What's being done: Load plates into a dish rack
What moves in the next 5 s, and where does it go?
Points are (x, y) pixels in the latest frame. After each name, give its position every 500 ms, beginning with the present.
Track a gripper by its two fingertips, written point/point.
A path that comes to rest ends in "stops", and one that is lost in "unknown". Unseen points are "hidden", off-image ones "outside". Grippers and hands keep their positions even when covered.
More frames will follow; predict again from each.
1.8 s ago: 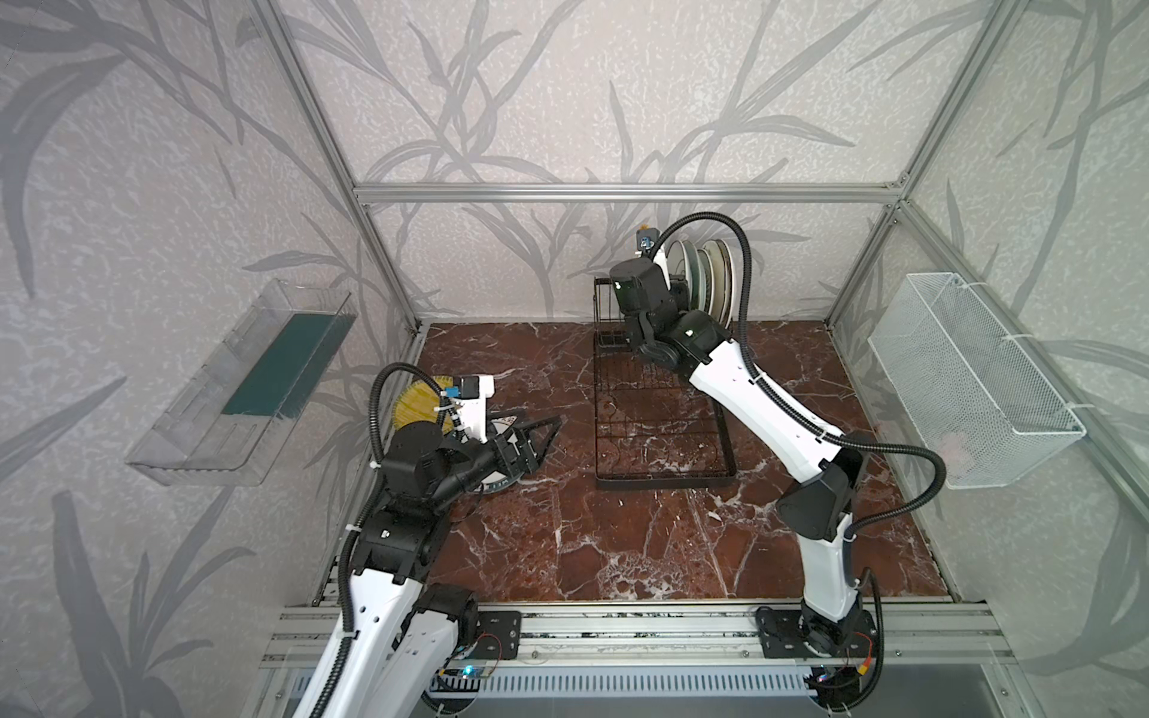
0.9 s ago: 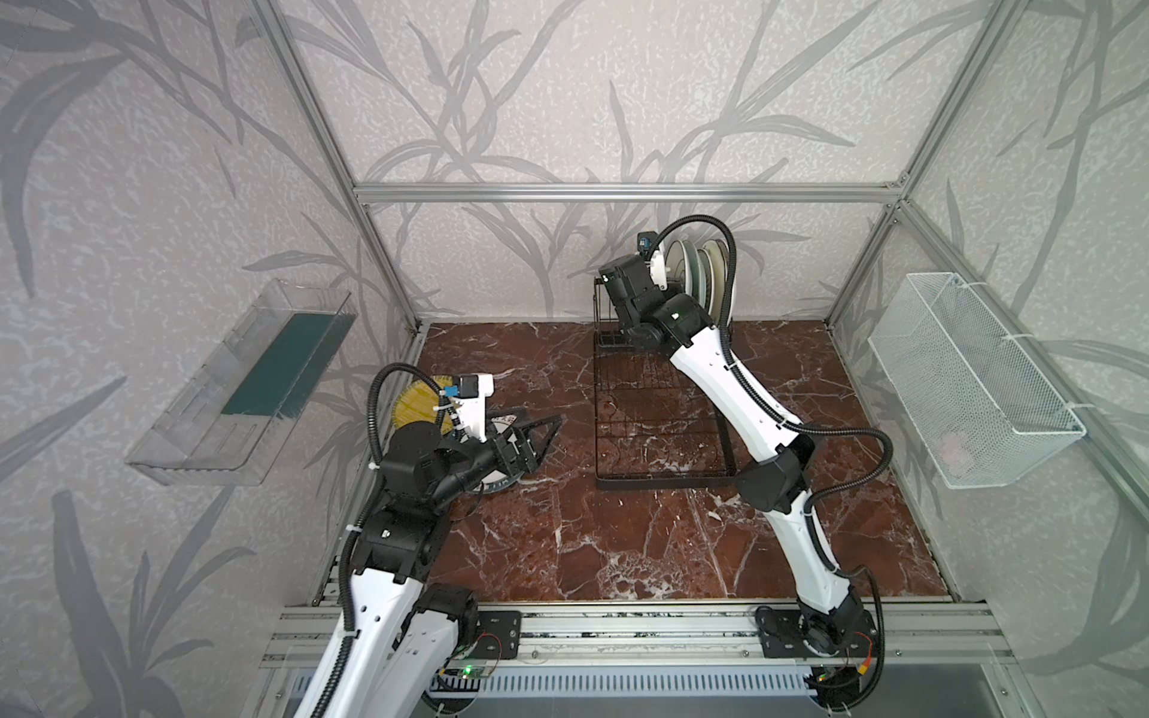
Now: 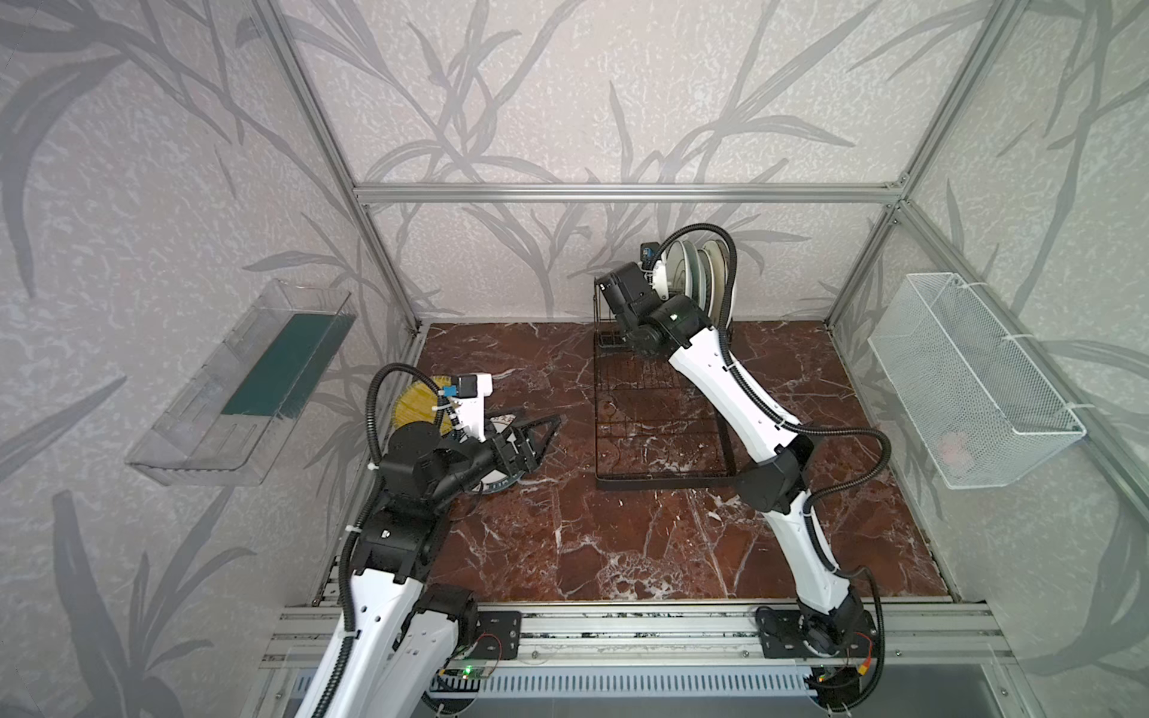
robot's left gripper: (525, 409)/(558, 417) (525, 409)/(558, 417) (525, 409)/(557, 417) (524, 409)/(556, 417) (517, 408)/(549, 408) (513, 421)/(546, 412) (496, 491)/(512, 454) (487, 518)/(494, 479) (490, 513)/(492, 485) (488, 506)/(488, 486) (487, 499)/(487, 482)
robot's right gripper: (664, 297)/(670, 296) (659, 297)/(672, 297) (651, 293)/(678, 291) (639, 284)/(674, 281) (634, 295)/(693, 285) (660, 394)/(711, 377) (665, 452)/(705, 432) (657, 466)/(686, 452) (654, 460)/(682, 448) stops

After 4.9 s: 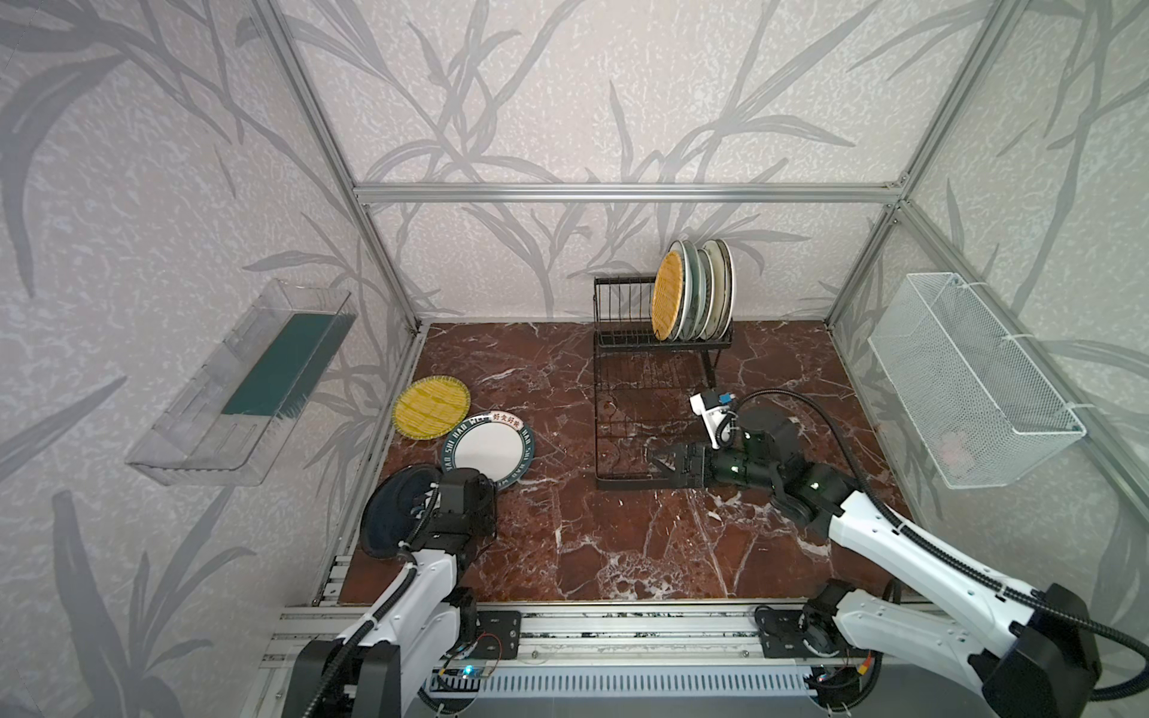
white plate with green rim: (486, 451) (492, 452) (498, 454) (506, 425) (533, 391) (583, 386) (618, 398) (633, 404) (636, 384) (646, 315) (652, 276)
robot's left gripper: (487, 500)/(487, 482) (486, 496)/(486, 488) (487, 487)/(487, 484) (493, 477)/(493, 474) (504, 412)/(504, 410) (552, 416)/(552, 415) (588, 423)/(589, 422) (588, 428)/(589, 427) (567, 430)/(590, 413) (507, 416)/(543, 405) (506, 442)/(544, 433)
robot's right gripper: (650, 455)/(679, 449) (653, 450)/(682, 446) (656, 447)/(686, 444) (667, 436)/(697, 437) (684, 411)/(710, 416) (667, 403)/(686, 414) (666, 393)/(675, 399) (668, 398)/(673, 401) (673, 404)/(676, 404) (687, 313)/(691, 313) (669, 257)/(674, 257)

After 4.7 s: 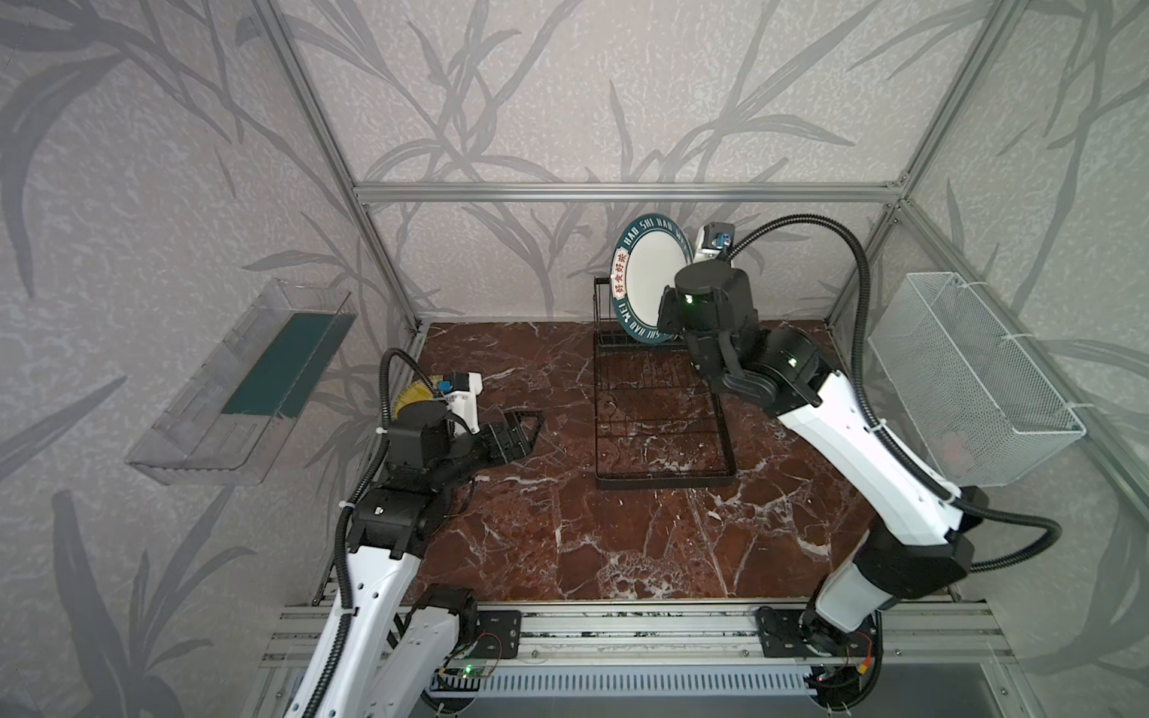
robot's left gripper: (504, 425)/(542, 416) (508, 454)/(545, 444) (512, 451)/(547, 447) stops
robot's right gripper: (685, 280)/(690, 281) (664, 260)/(669, 260) (677, 259)/(682, 258) (667, 267)/(671, 267) (666, 271)/(670, 271) (667, 275)/(671, 274) (666, 279)/(670, 279) (663, 283)/(667, 283) (663, 287)/(667, 287) (659, 292)/(666, 292) (654, 298)/(666, 297)

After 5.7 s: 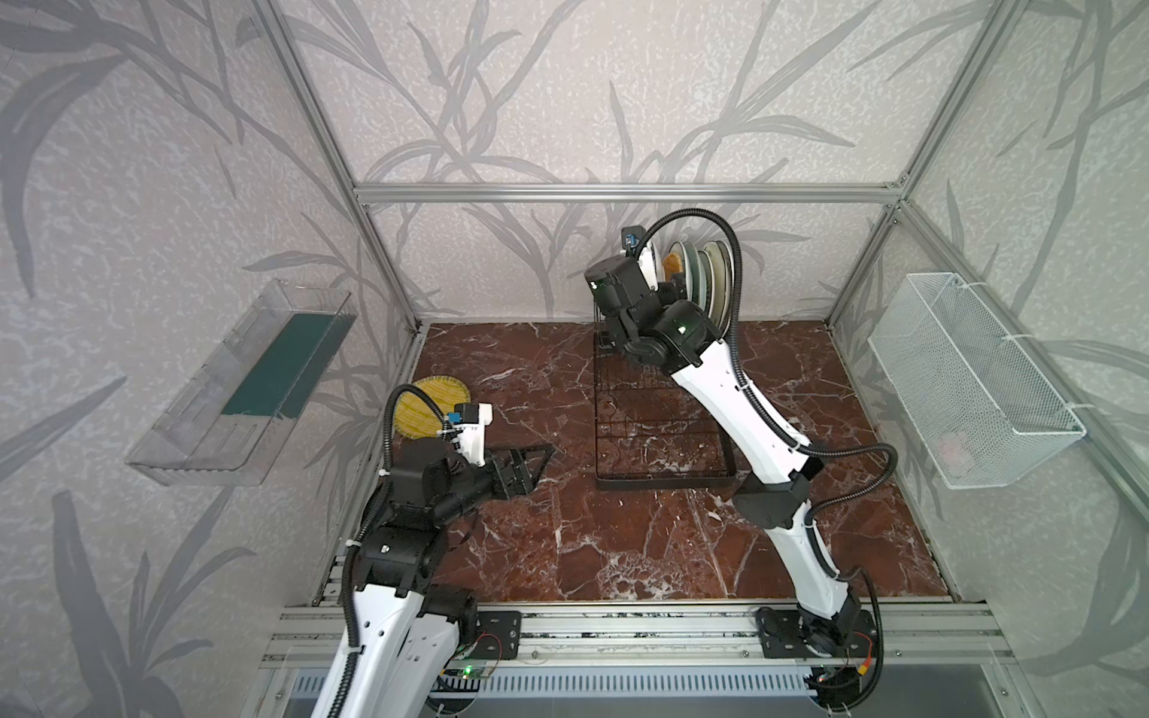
yellow plaid plate: (431, 407) (431, 407) (431, 407) (431, 407) (431, 407) (429, 402) (445, 386) (485, 368) (561, 386) (623, 412) (636, 418)
robot's left gripper: (517, 449)/(551, 448) (504, 450)/(536, 427) (470, 440)/(473, 404) (456, 438)/(448, 410) (445, 429)/(436, 410) (438, 423)/(437, 421) (445, 408)/(444, 406) (488, 387)/(487, 385) (538, 408)/(538, 406) (596, 433)/(596, 431) (608, 435)/(608, 434)
robot's right gripper: (630, 280)/(676, 276) (651, 329)/(710, 307) (659, 427)/(700, 403) (662, 431)/(695, 414) (674, 428)/(706, 416) (679, 428)/(710, 419) (677, 427)/(710, 419) (689, 401)/(721, 403) (682, 387)/(705, 394) (663, 398)/(677, 402) (666, 403)/(668, 403)

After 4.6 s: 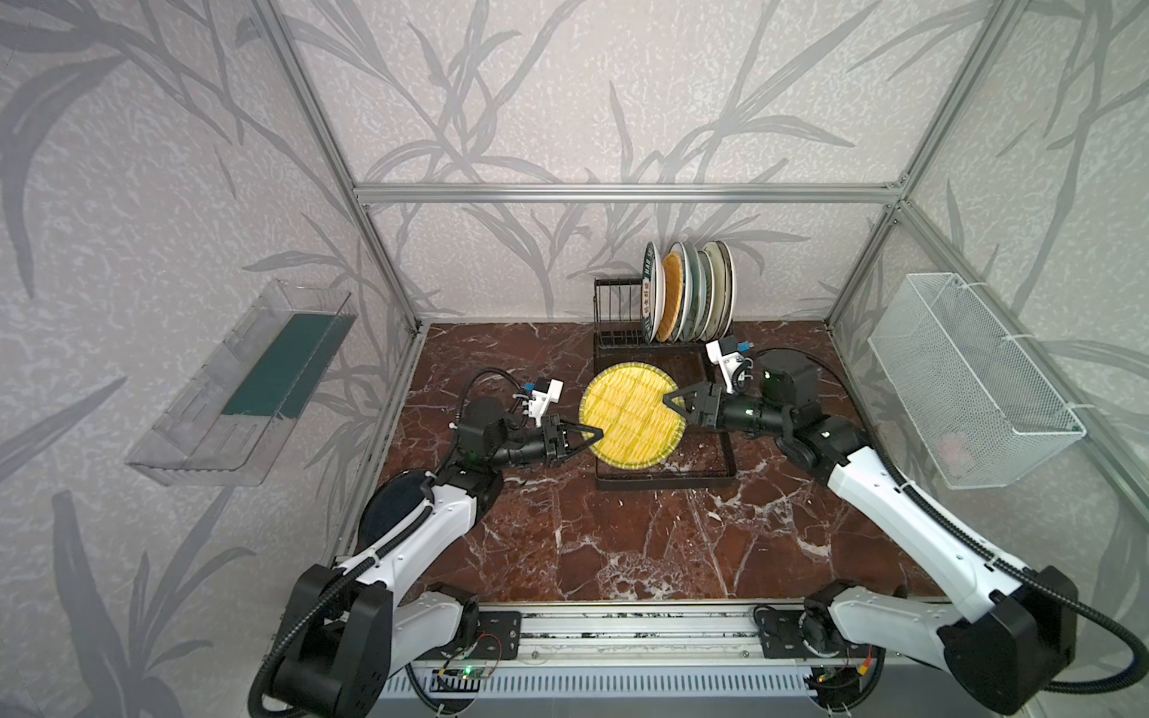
yellow plaid plate: (632, 415) (636, 419) (656, 398) (651, 346) (631, 282) hidden hidden (629, 284) (628, 288) stops
robot's left gripper: (601, 435)/(602, 434) (608, 436)/(608, 435) (590, 434)/(603, 425) (566, 425)/(589, 430) (546, 426)/(577, 437) stops
robot's right gripper: (663, 399)/(674, 403) (667, 403)/(669, 404) (689, 391)/(692, 392) (686, 338)/(690, 337) (656, 277)/(662, 277) (625, 256)/(631, 256) (649, 256)/(654, 255) (643, 269)/(647, 269) (640, 278)/(644, 277) stops

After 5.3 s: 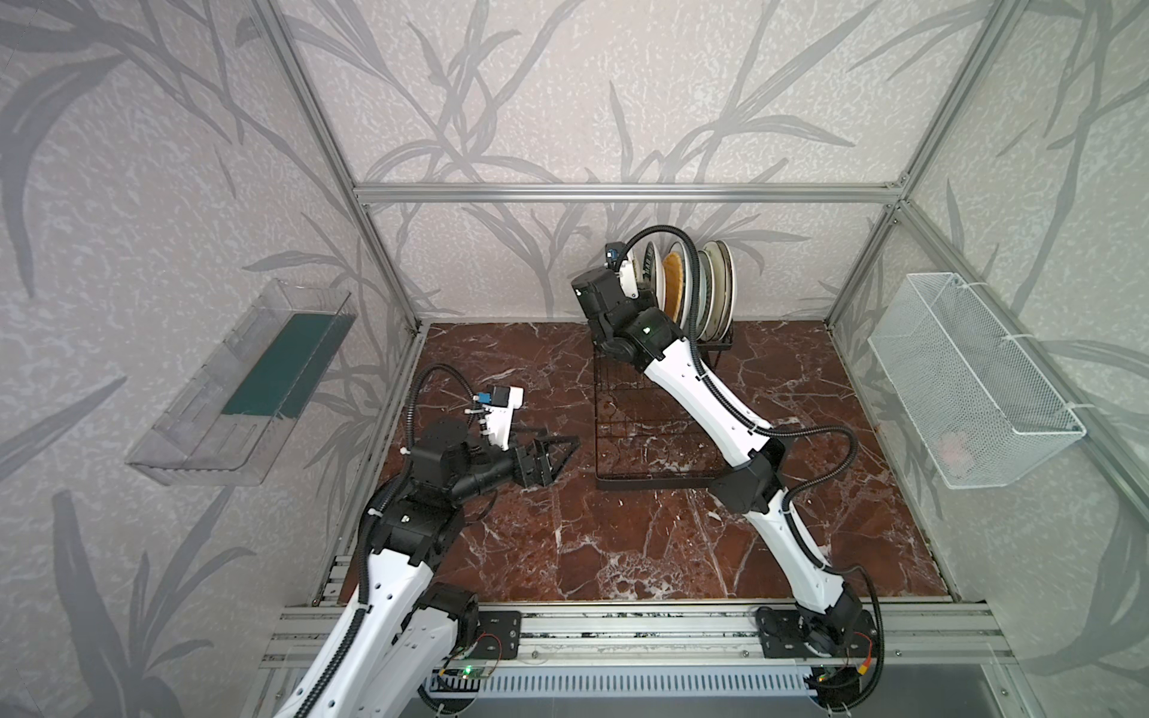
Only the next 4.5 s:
robot's left gripper: (547, 430)/(577, 440) (546, 429)/(577, 439) (545, 428)/(575, 437) (530, 439)/(562, 433) (463, 502)/(487, 457) (432, 548)/(432, 499) (424, 565)/(415, 520) (424, 558)/(415, 527) (420, 553)/(413, 534) (417, 546)/(415, 539)
robot's right gripper: (635, 287)/(649, 286) (625, 288)/(648, 285) (615, 274)/(647, 271) (601, 267)/(659, 256) (648, 354)/(702, 328) (654, 416)/(697, 390) (640, 432)/(679, 411) (639, 436)/(677, 419) (651, 434)/(687, 425) (658, 429)/(693, 425)

